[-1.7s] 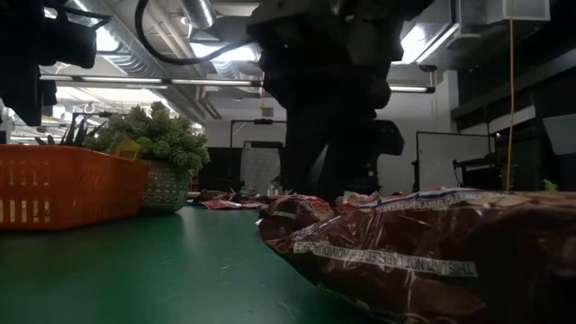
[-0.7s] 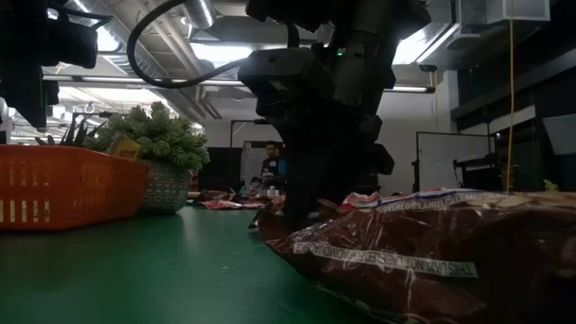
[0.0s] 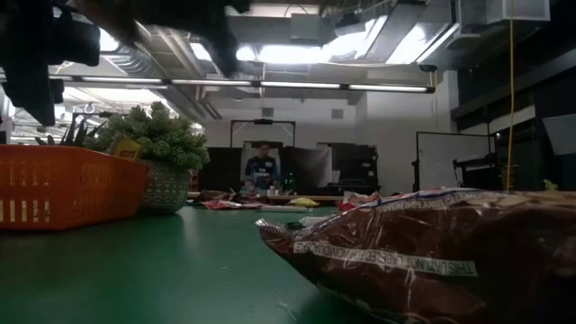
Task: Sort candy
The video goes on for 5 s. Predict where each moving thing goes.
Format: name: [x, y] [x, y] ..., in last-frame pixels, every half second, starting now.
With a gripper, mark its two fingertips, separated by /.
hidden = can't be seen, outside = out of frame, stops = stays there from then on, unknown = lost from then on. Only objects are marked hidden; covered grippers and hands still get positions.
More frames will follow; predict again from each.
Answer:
robot's left gripper: [47, 122]/[43, 107] [48, 122]/[44, 106] [48, 122]/[44, 106] [49, 121]/[45, 105] [49, 121]/[45, 105] [53, 119]/[49, 102] [123, 54]/[111, 28] [141, 64]/[130, 41] [154, 78]/[141, 57] stops
robot's right gripper: outside/[92, 14] outside outside outside outside [136, 34]/[146, 75] [330, 62]/[319, 74] [361, 136]/[360, 135] [349, 192]/[355, 189] [346, 208]/[350, 204] [351, 224]/[353, 220]

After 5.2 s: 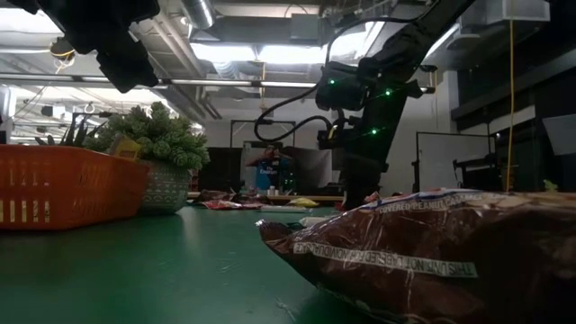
red Skittles pack: [356, 206] [321, 185] [258, 106] [247, 89] [236, 71] [224, 54] [223, 58] [84, 49] hidden hidden hidden
robot's left gripper: [155, 81]/[142, 61] [180, 45]/[164, 25] [206, 24]/[191, 13] [214, 38]/[200, 32] [207, 39]/[198, 35] [201, 42]/[199, 41] [197, 45]/[197, 44] [78, 32]/[77, 31] outside outside outside
robot's right gripper: [352, 222]/[353, 221] [309, 190]/[310, 190] [241, 100]/[241, 101] [209, 42]/[209, 43] [205, 35]/[205, 37] [205, 35]/[206, 37] [203, 16]/[208, 40] outside/[255, 21] [304, 37]/[298, 63] [314, 27]/[305, 56] outside/[393, 27]

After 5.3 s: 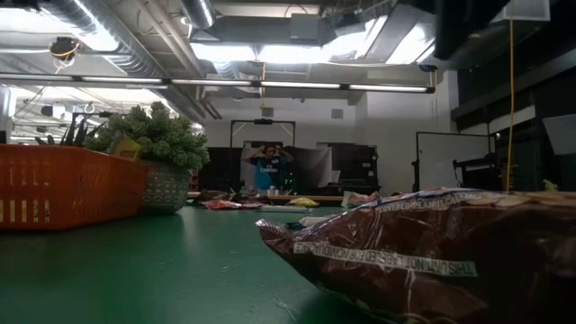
red Skittles pack: hidden hidden hidden hidden hidden hidden hidden [392, 110] [259, 56] [182, 34] [157, 18]
robot's right gripper: [478, 28]/[447, 59] outside/[542, 87] outside/[534, 187] [571, 225]/[519, 192] [572, 225]/[522, 192] [560, 244]/[536, 226] [539, 225]/[530, 219] [411, 100]/[408, 99] [270, 78]/[271, 79] [202, 42]/[203, 43] [187, 26]/[188, 27]

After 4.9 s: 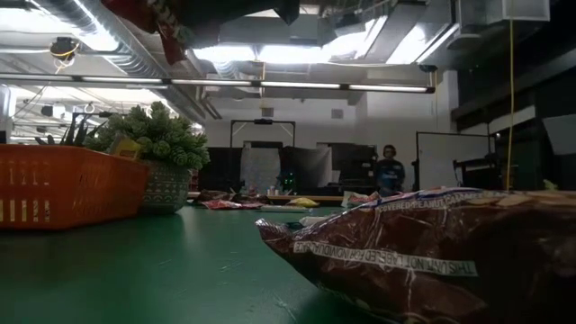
red Skittles pack: [157, 18] [156, 18] [128, 13] [88, 5] hidden hidden hidden hidden hidden hidden hidden
robot's right gripper: [187, 25]/[188, 27] [186, 25]/[188, 27] [180, 8]/[193, 30] [272, 10]/[265, 46] [301, 26]/[291, 61] [314, 22]/[302, 60] [467, 35]/[424, 69] outside/[541, 48] outside/[529, 186] outside/[525, 201] [546, 270]/[506, 227]

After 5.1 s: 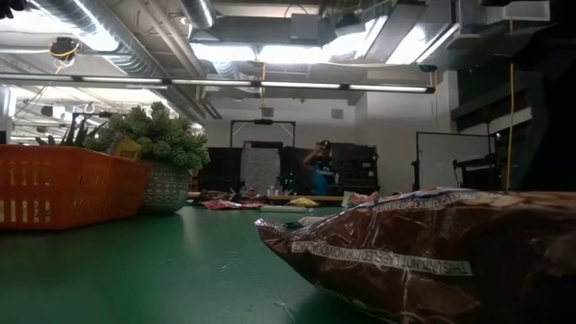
yellow Sour Patch pack: hidden hidden [450, 209] [388, 134] [222, 120] [38, 47] [54, 81] [50, 118] [47, 148] stops
robot's right gripper: [536, 266]/[500, 224] [522, 267]/[505, 243] [515, 261]/[514, 259] [434, 111]/[433, 111] [260, 95]/[260, 95] [95, 30]/[95, 30] [94, 35]/[98, 38] [135, 73]/[151, 94] [363, 168]/[347, 164] [399, 201]/[383, 192] [362, 220]/[355, 217]

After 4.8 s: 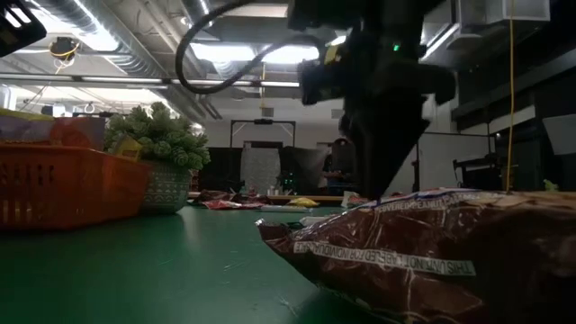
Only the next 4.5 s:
teal and white candy bar: [331, 223] [335, 224] [335, 223] [293, 176] [226, 93] hidden hidden hidden hidden hidden
robot's right gripper: [371, 204]/[362, 202] [365, 234]/[359, 230] [366, 234]/[363, 232] [332, 193]/[329, 199] [219, 53]/[222, 75] outside outside outside outside outside

